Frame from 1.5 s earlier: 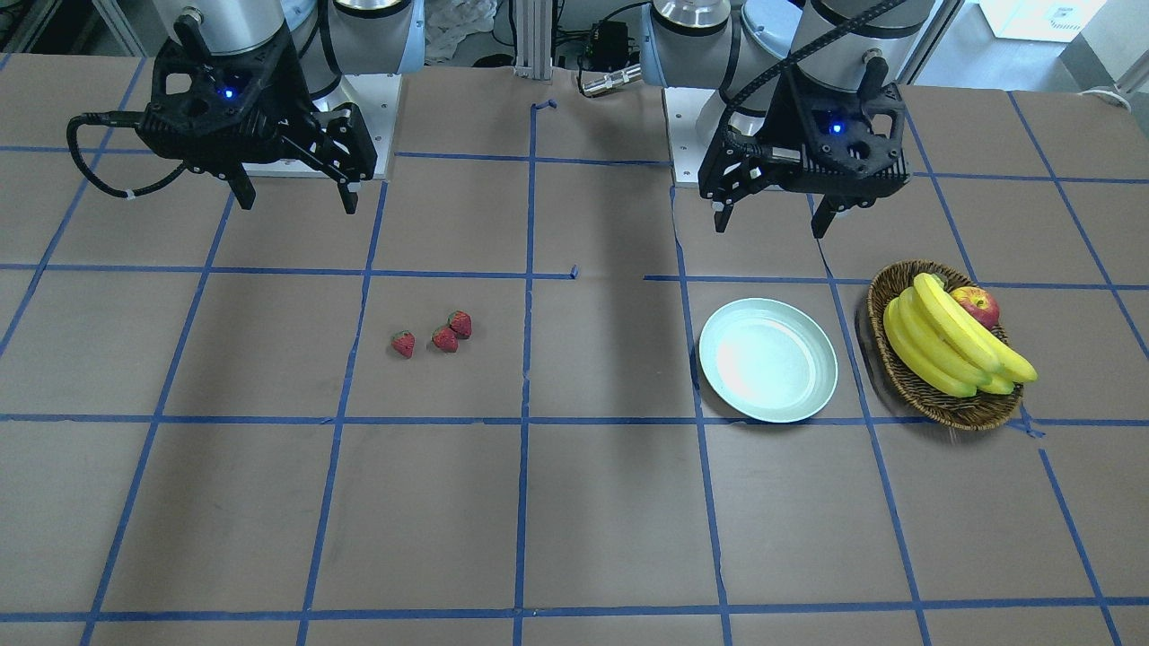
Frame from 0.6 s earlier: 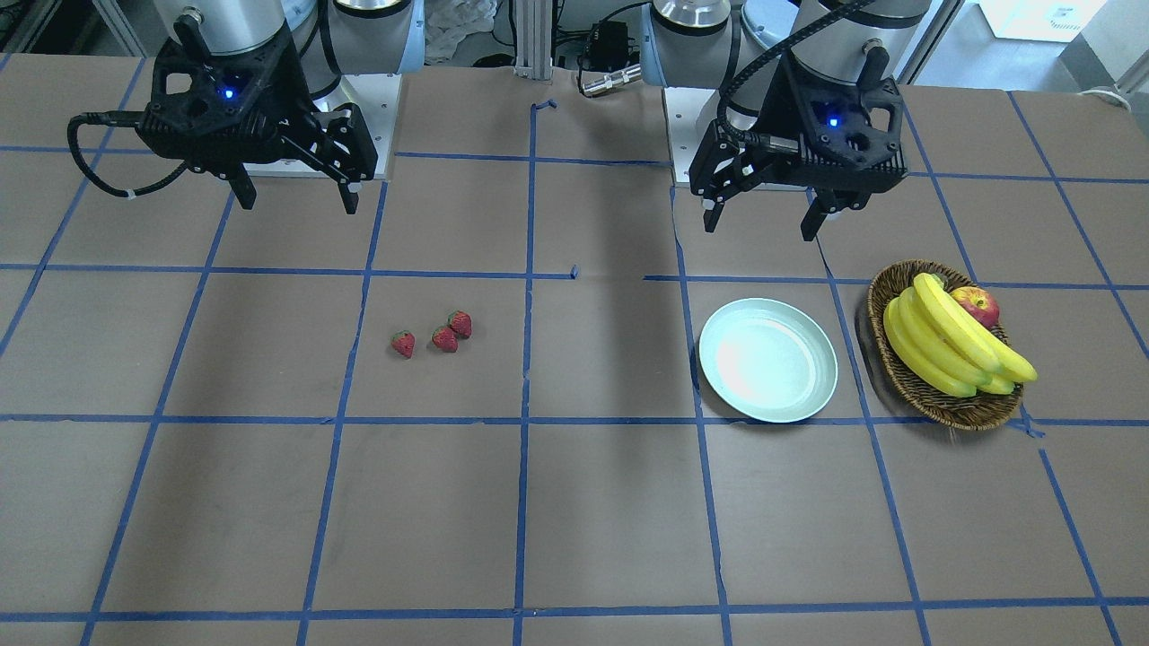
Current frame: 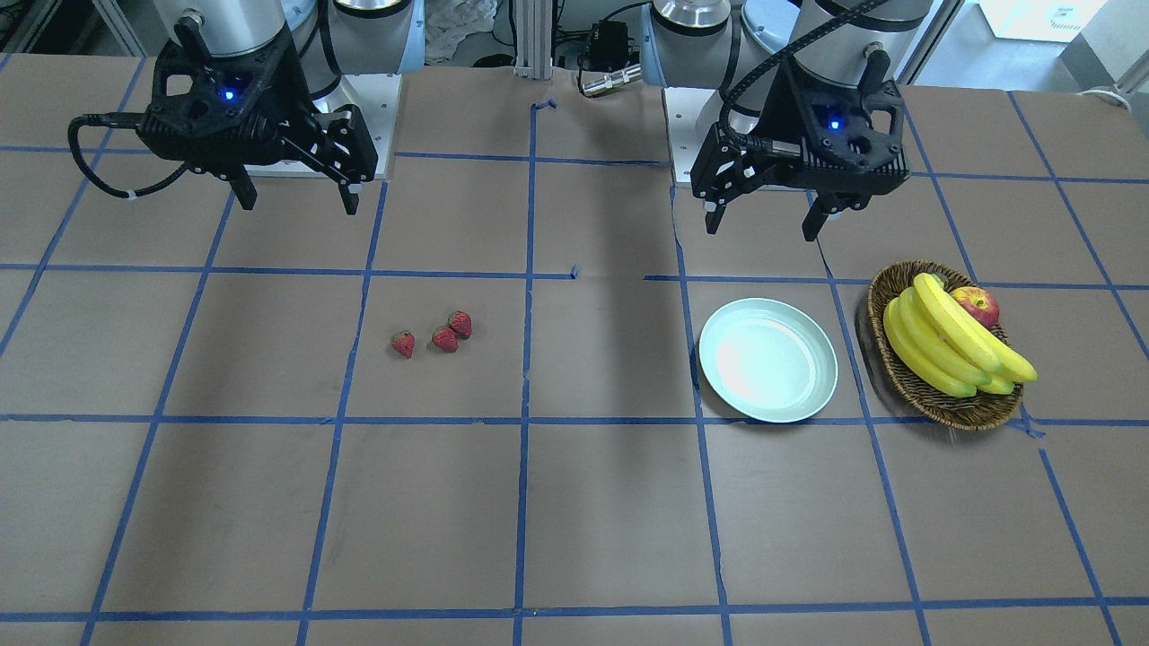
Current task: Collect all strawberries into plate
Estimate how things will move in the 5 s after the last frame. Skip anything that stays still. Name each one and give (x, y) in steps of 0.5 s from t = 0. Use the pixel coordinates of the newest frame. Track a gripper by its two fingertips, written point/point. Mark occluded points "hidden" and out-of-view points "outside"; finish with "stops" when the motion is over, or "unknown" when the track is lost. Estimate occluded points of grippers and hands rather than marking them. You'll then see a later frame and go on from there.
red strawberry: (404, 343) hidden hidden hidden hidden (404, 343) hidden hidden hidden hidden (557, 388)
robot's right gripper: (350, 210)/(256, 205) (360, 238)/(271, 233) (379, 296)/(300, 293) (399, 353)/(328, 355) (420, 352)/(357, 355) (421, 346)/(369, 349) (407, 346)/(386, 347) (421, 360)/(398, 361) (536, 349)/(513, 349) (585, 350)/(562, 350) (594, 352)/(549, 352)

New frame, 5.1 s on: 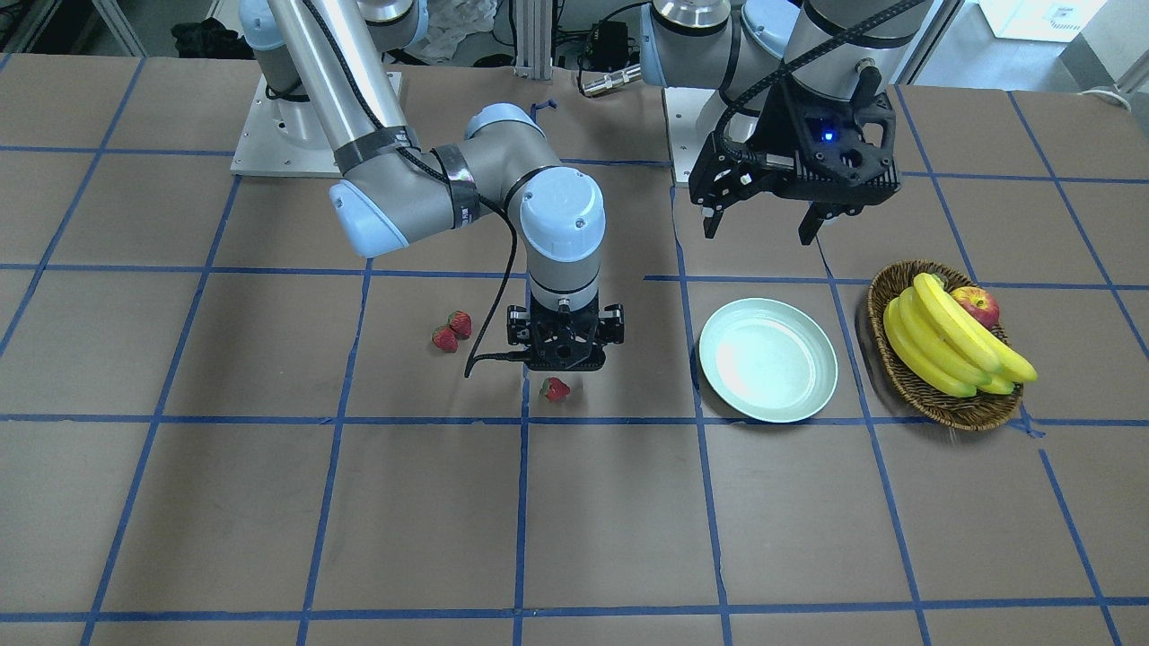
red strawberry: (445, 339) (445, 339) (445, 339) hidden hidden hidden hidden (497, 350) (538, 342) (578, 333) (607, 327)
robot's right gripper: (592, 352)/(535, 352) (498, 348)/(434, 344) (456, 351)/(397, 333) (461, 353)/(410, 335) (450, 350)/(424, 340) (451, 353)/(427, 344) (474, 366)/(449, 360) (592, 336)/(566, 335) (621, 329)/(597, 329) (633, 324)/(582, 324) (552, 312)/(489, 311)

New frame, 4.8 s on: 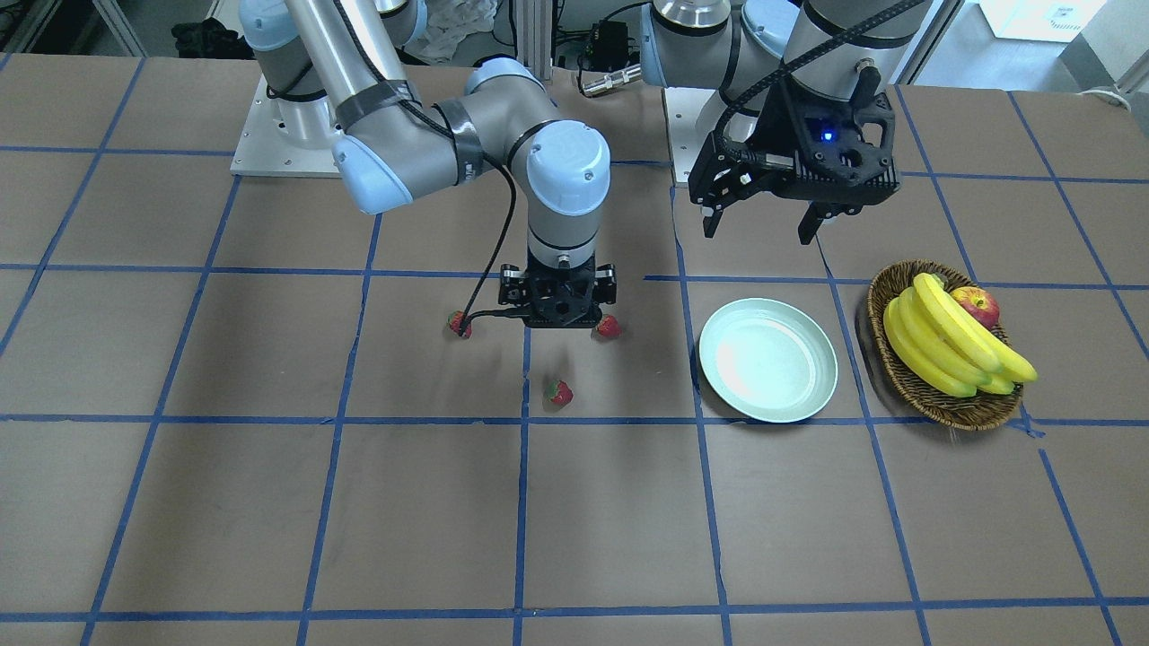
red strawberry: (460, 325) hidden hidden hidden hidden hidden hidden hidden hidden hidden (652, 350)
robot's right gripper: (584, 314)/(522, 313) (509, 306)/(448, 310) (497, 311)/(436, 317) (489, 320)/(437, 325) (475, 329)/(454, 331) (495, 342)/(473, 344) (583, 367)/(560, 366) (640, 380)/(618, 379) (653, 379)/(627, 377) (671, 371)/(610, 369) (576, 357)/(510, 353)

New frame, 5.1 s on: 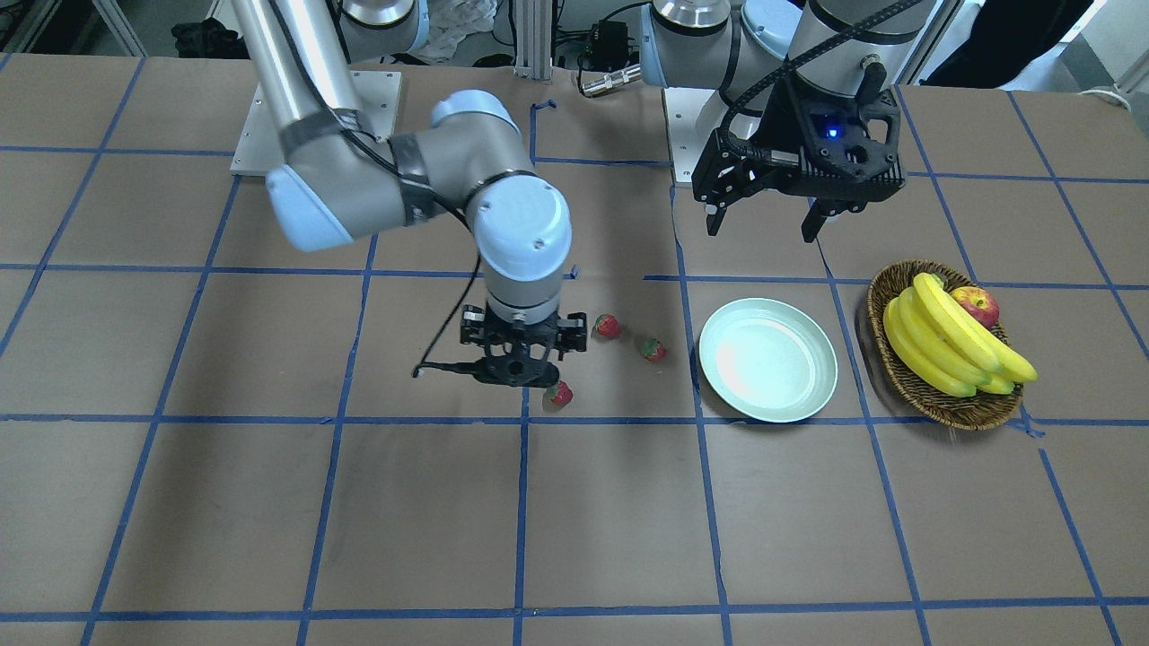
robot's left gripper: (801, 237)/(715, 232) (801, 240)/(714, 235) (800, 242)/(714, 237) (793, 247)/(709, 243) (785, 251)/(703, 247) (752, 273)/(679, 269) (716, 320)/(658, 321) (693, 341)/(643, 344) (679, 355)/(638, 357) (674, 361)/(652, 362) (709, 355)/(685, 356)
robot's right gripper: (540, 350)/(472, 344) (373, 285)/(291, 276) (318, 240)/(226, 226) (301, 234)/(204, 217) (348, 227)/(255, 220) (345, 236)/(252, 229) stops

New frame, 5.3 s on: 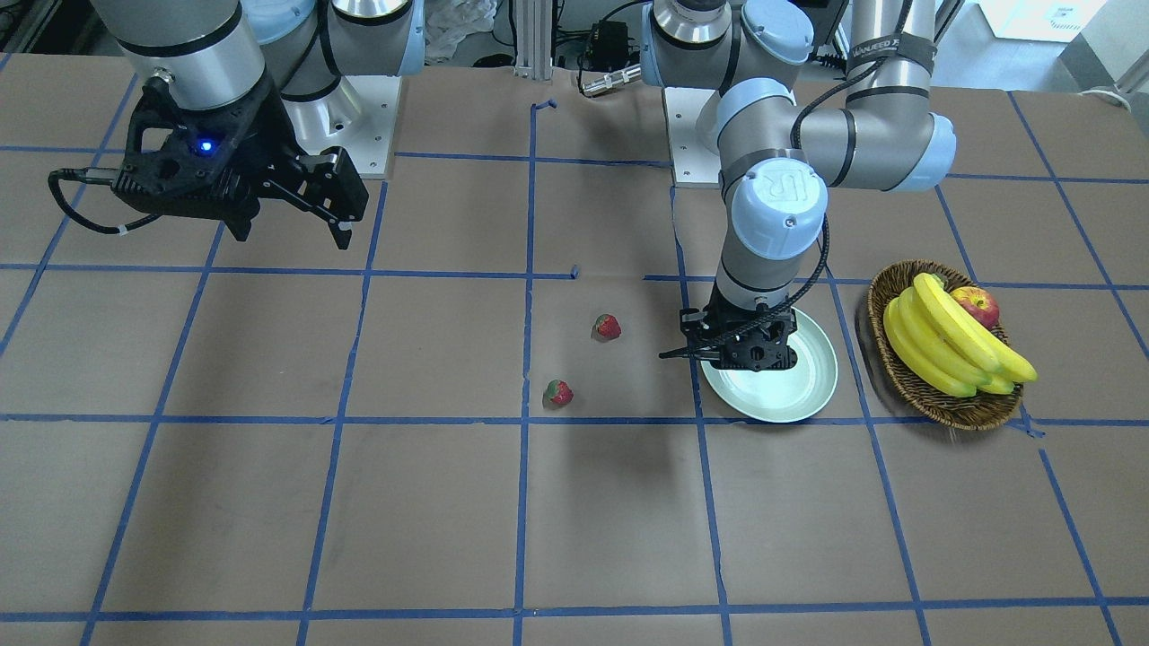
red strawberry: (607, 327) hidden hidden hidden hidden hidden hidden hidden hidden hidden (749, 348)
robot's left gripper: (739, 352)/(715, 352) (764, 353)/(739, 353) (744, 352)/(684, 354) (652, 338)/(594, 344) (635, 331)/(586, 335) (621, 333)/(598, 335) (662, 346)/(638, 348) (754, 357)/(729, 358) (763, 357)/(731, 358) (736, 366)/(674, 369) (632, 391)/(569, 395)

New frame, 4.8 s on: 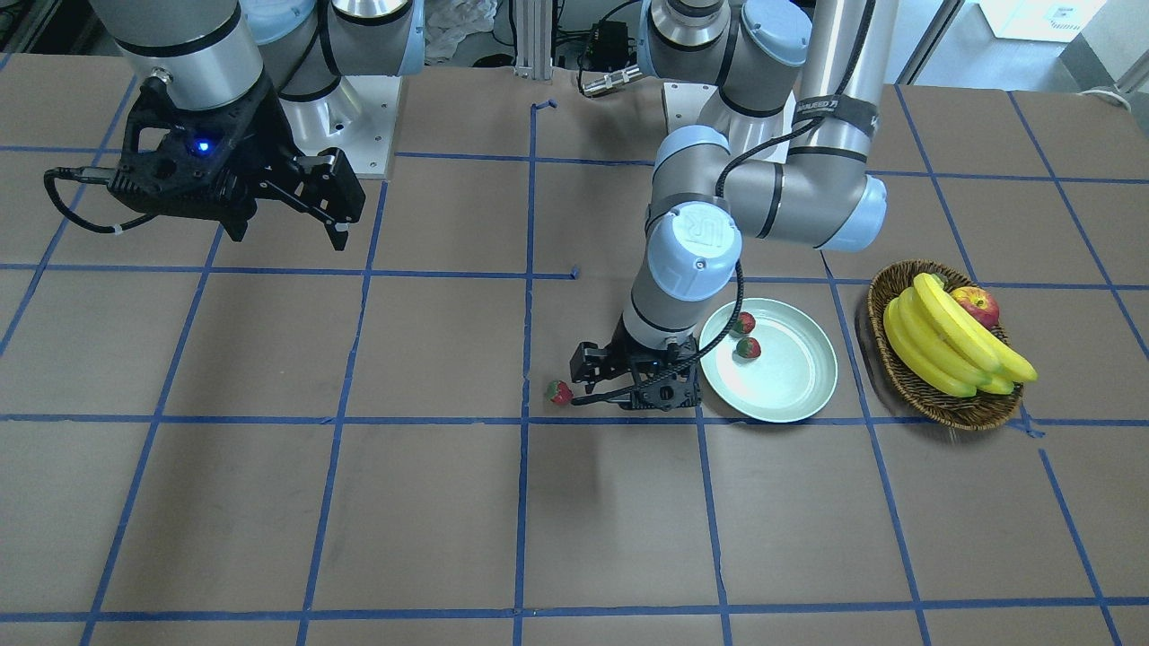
red strawberry: (558, 391) (558, 391) (558, 391) hidden hidden hidden (787, 352) (797, 349) stops
robot's left gripper: (659, 382)/(596, 386) (598, 401)/(539, 405) (593, 395)/(549, 398) (585, 393)/(561, 395) (657, 379)/(632, 380) (761, 358)/(737, 356) (802, 354)/(775, 352) (833, 355)/(766, 352) (812, 316)/(731, 312) (784, 249)/(694, 240) (800, 222)/(708, 215)

